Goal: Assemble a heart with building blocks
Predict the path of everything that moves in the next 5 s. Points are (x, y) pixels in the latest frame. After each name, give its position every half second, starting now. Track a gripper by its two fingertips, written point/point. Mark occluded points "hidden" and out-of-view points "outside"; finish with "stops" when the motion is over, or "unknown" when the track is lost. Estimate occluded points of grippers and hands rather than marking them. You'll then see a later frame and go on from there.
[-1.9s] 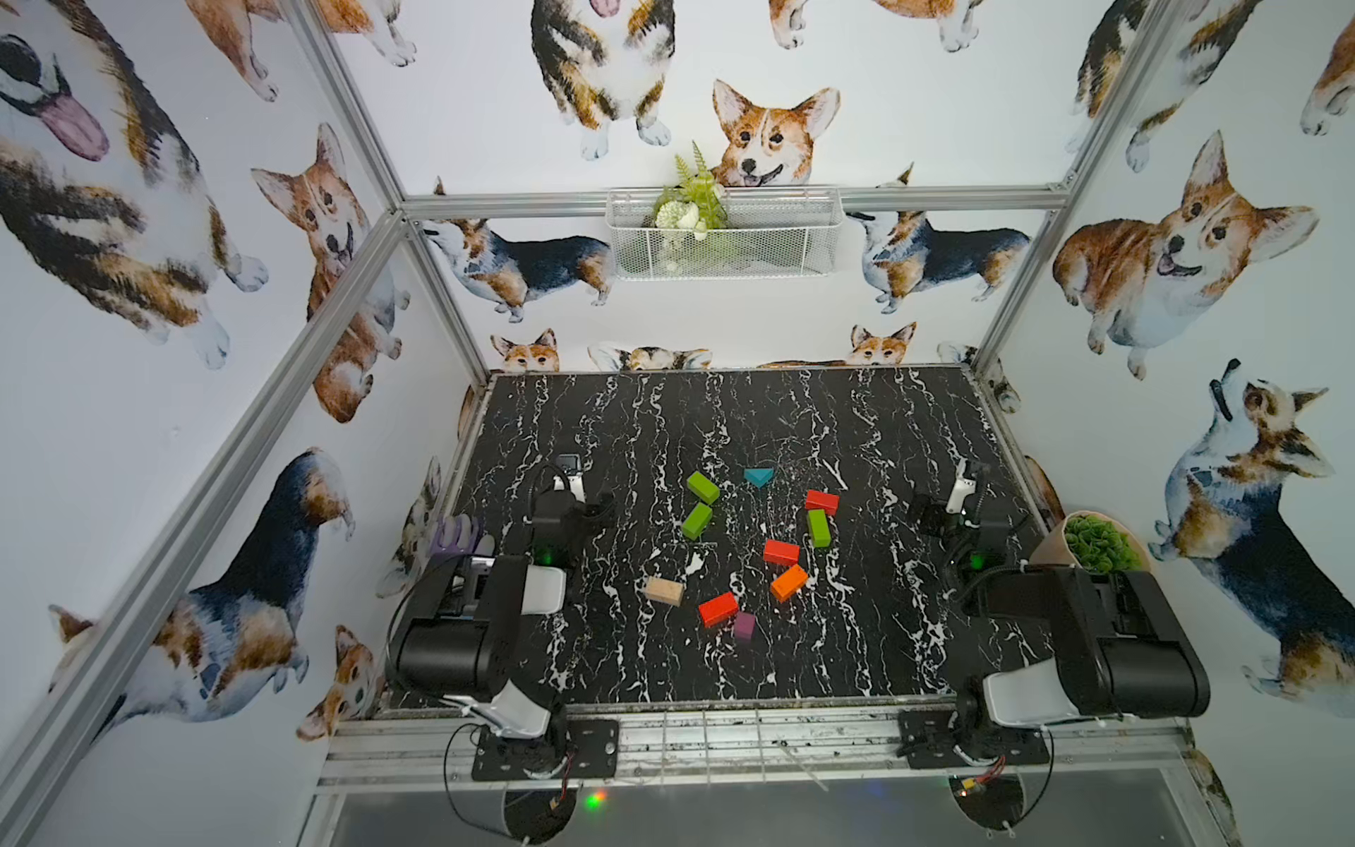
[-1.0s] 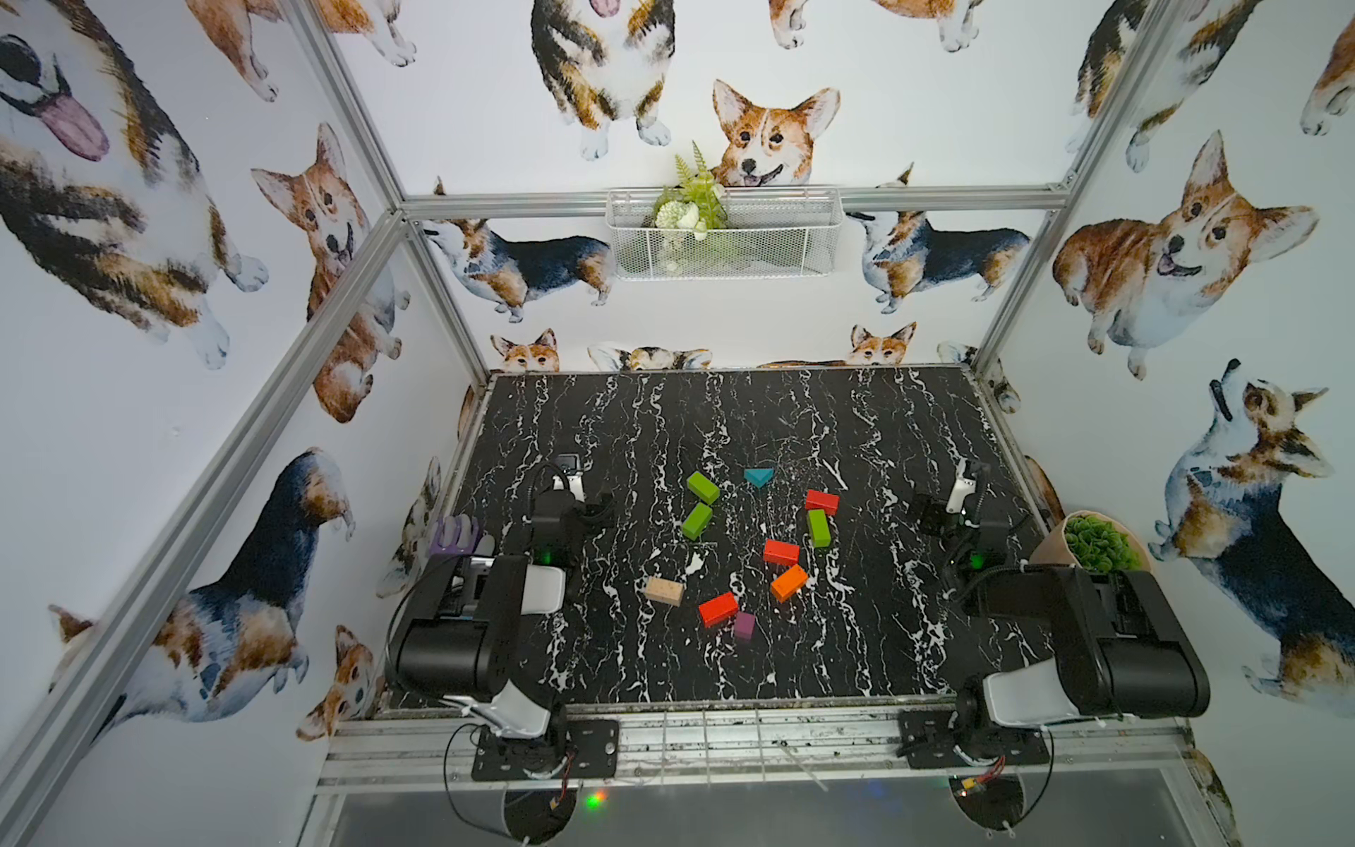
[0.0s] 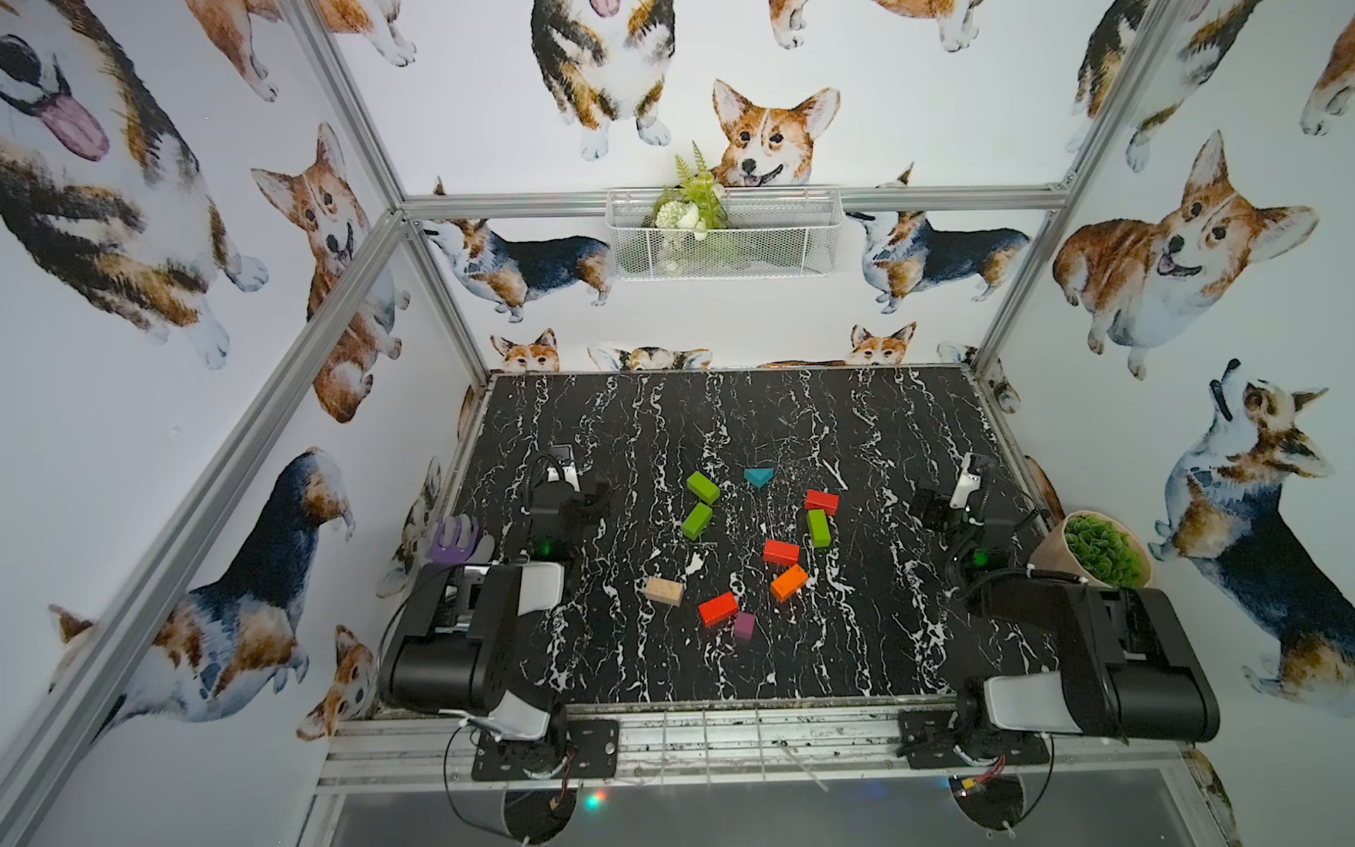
left gripper: (593, 489)/(608, 491) (622, 498)/(645, 503) (640, 526)/(667, 534) (642, 531)/(672, 540) (637, 548)/(669, 557) stops
right gripper: (912, 504)/(925, 491) (888, 466)/(912, 464) (825, 457)/(857, 462) (782, 459)/(821, 463) (735, 464)/(779, 464) (736, 473)/(779, 471) (737, 476)/(777, 474) (738, 480)/(777, 478) (732, 475)/(770, 473) (727, 471)/(765, 469) (735, 482)/(771, 477)

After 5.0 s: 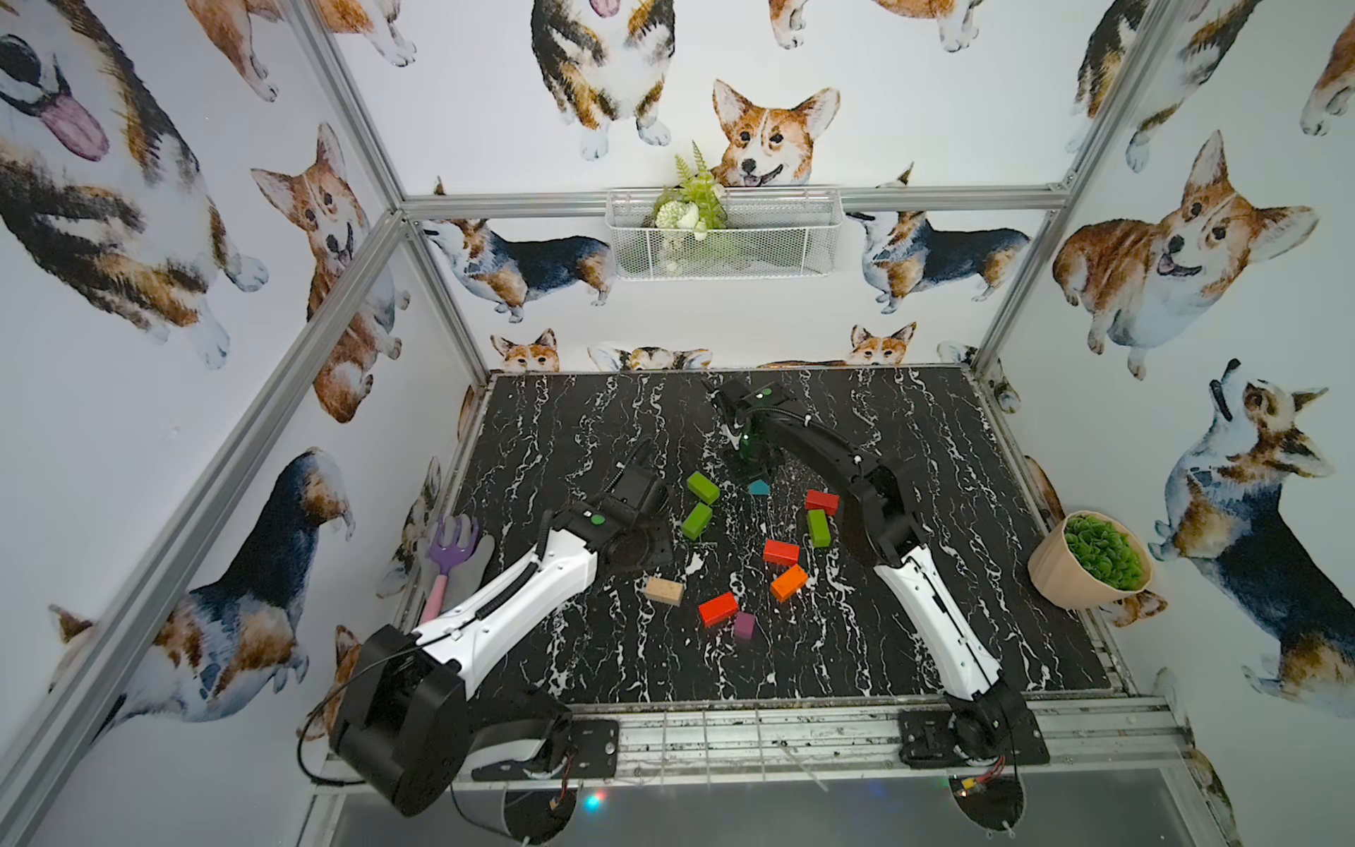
teal triangular block: (758, 487) (755, 507) (754, 515) (754, 515) (754, 515) (752, 513) (751, 511) (749, 510) hidden hidden (752, 504)
right gripper: (735, 481)/(771, 476) (736, 496)/(771, 489) (735, 513)/(771, 506) (738, 517)/(774, 512) (739, 512)/(777, 507) (737, 510)/(775, 506) (736, 509)/(772, 506) (737, 510)/(775, 508) (735, 517)/(775, 512) (749, 506)/(790, 502) (749, 506)/(791, 502)

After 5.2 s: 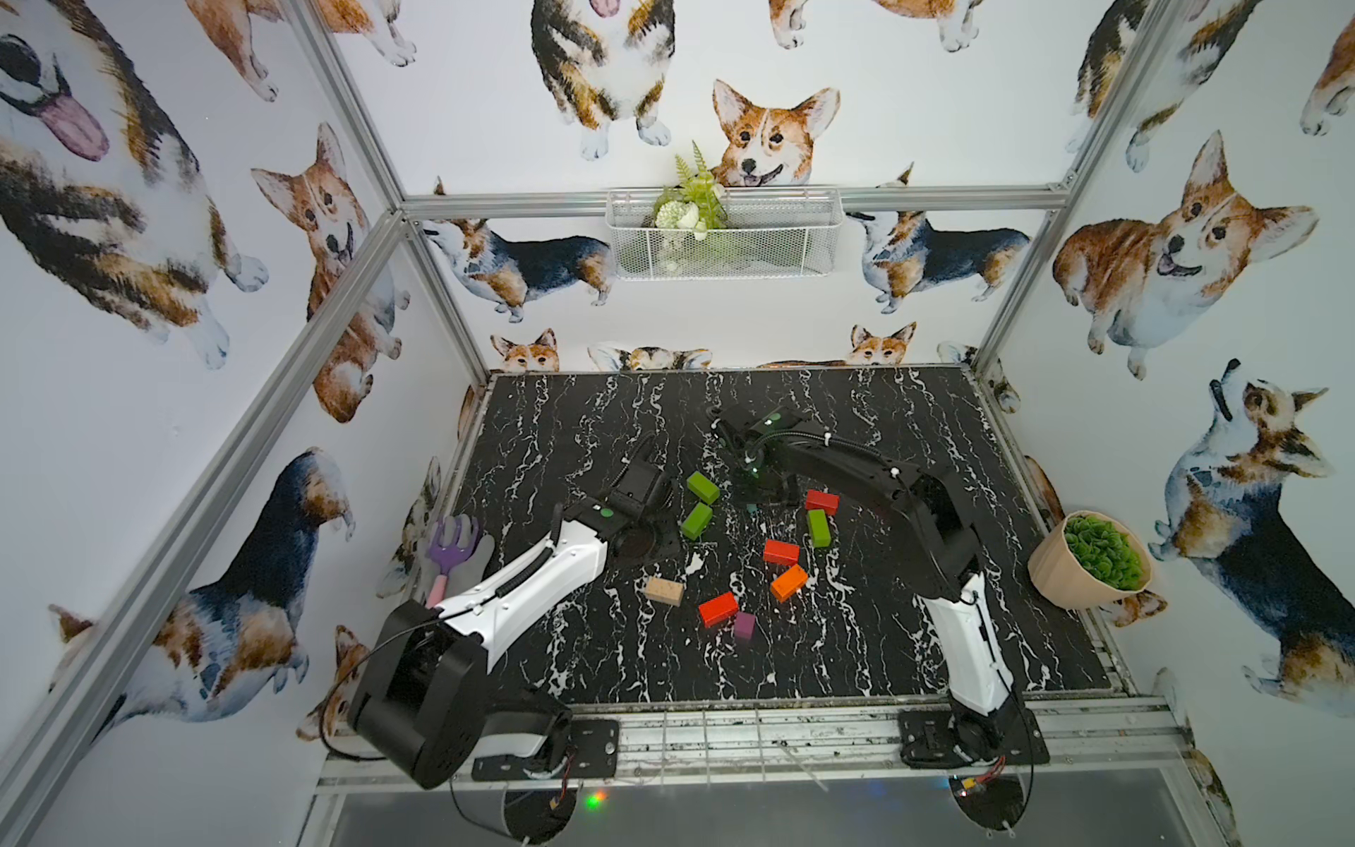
green rectangular block: (817, 527) (817, 527) (817, 527) (817, 527) (817, 527) (817, 527) (817, 527) (817, 527) (817, 527) (808, 515) (788, 497)
right gripper: (749, 506)/(792, 502) (735, 502)/(773, 499) (735, 498)/(775, 495) (737, 501)/(778, 499) (733, 498)/(771, 496) (736, 492)/(775, 490) (754, 489)/(797, 488) (798, 496)/(840, 496) (805, 519)/(841, 517) (796, 513)/(823, 512) (776, 495)/(803, 496)

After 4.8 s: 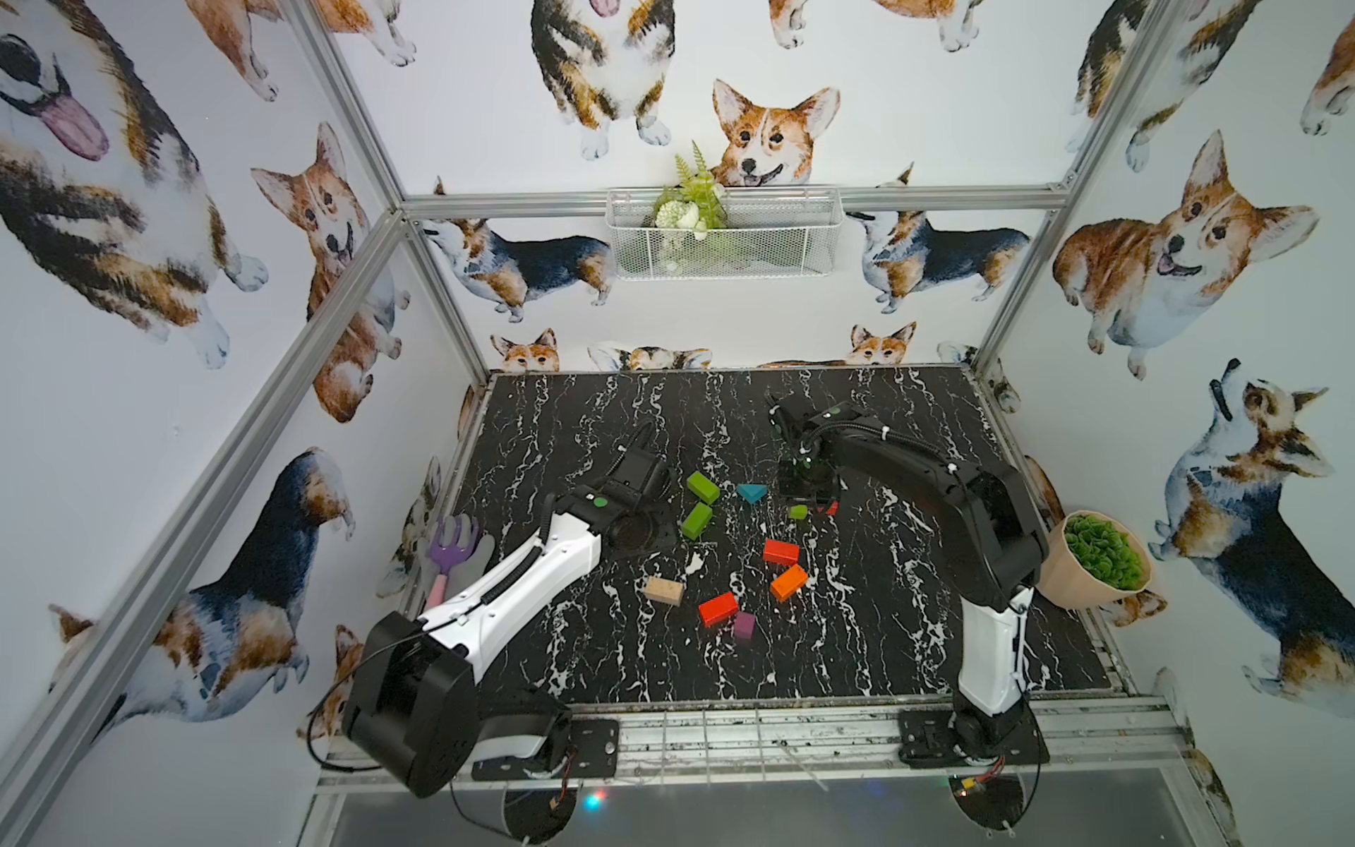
green rectangular block: (798, 502) (777, 491) (776, 491) (774, 491) (771, 491) (769, 490) hidden hidden (771, 489) stops
left gripper: (644, 531)/(675, 540) (646, 536)/(677, 544) (646, 536)/(677, 544) (646, 535)/(678, 544) (648, 534)/(679, 542) (648, 534)/(680, 542) (648, 534)/(680, 542) (650, 530)/(681, 539) (675, 501)/(704, 492) (690, 492)/(709, 477) (697, 493)/(715, 479)
right gripper: (785, 500)/(813, 500) (764, 489)/(792, 491) (775, 492)/(800, 493) (779, 495)/(803, 495) (774, 499)/(799, 499) (766, 503)/(800, 503) (759, 502)/(795, 502) (760, 500)/(796, 500) (794, 508)/(827, 512) (816, 522)/(848, 526) (821, 530)/(851, 535)

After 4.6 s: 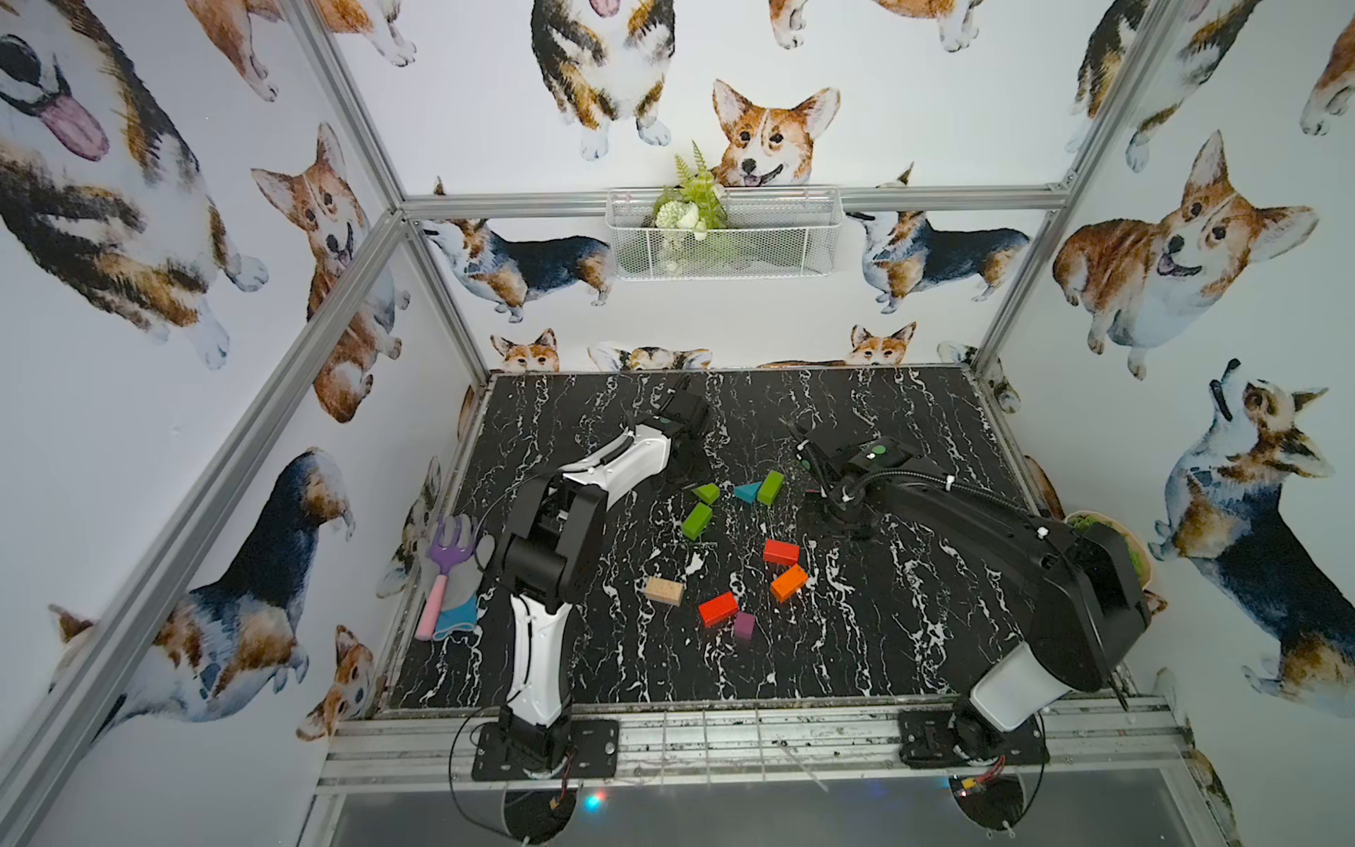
left gripper: (692, 491)/(709, 476) (698, 493)/(716, 480) (703, 495)/(723, 483) (707, 501)/(729, 491) (710, 510)/(733, 501) (713, 519)/(738, 510) (716, 519)/(741, 508) (720, 508)/(743, 500) (720, 508)/(743, 498) (709, 502)/(726, 495) (708, 500)/(722, 492)
right gripper: (819, 525)/(851, 529) (821, 531)/(851, 536) (823, 537)/(851, 543) (826, 542)/(853, 549) (830, 546)/(856, 552) (833, 550)/(859, 556) (834, 551)/(860, 557) (834, 551)/(860, 557) (834, 551)/(860, 557) (807, 519)/(835, 522) (793, 507)/(824, 509)

